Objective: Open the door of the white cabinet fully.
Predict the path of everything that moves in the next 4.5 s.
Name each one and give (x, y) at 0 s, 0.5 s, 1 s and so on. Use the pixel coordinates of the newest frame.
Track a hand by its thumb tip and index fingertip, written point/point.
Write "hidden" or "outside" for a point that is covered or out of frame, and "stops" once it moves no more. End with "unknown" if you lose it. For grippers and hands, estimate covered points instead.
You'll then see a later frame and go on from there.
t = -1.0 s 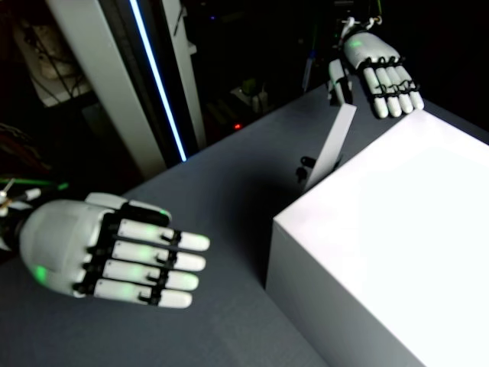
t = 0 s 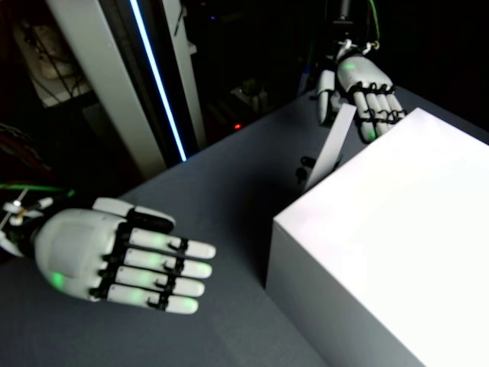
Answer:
white cabinet door: (319, 177) (316, 176) (306, 174) (287, 172) (277, 174) (253, 185) (233, 196) (224, 204) stops
right robot hand: (322, 123)/(370, 141) (311, 120)/(355, 142) (299, 120)/(332, 145) (288, 125)/(307, 155) (278, 125)/(290, 151) (255, 135)/(260, 158) (233, 144)/(233, 161) (237, 146)/(239, 164) (282, 131)/(302, 152) (322, 108)/(367, 117)

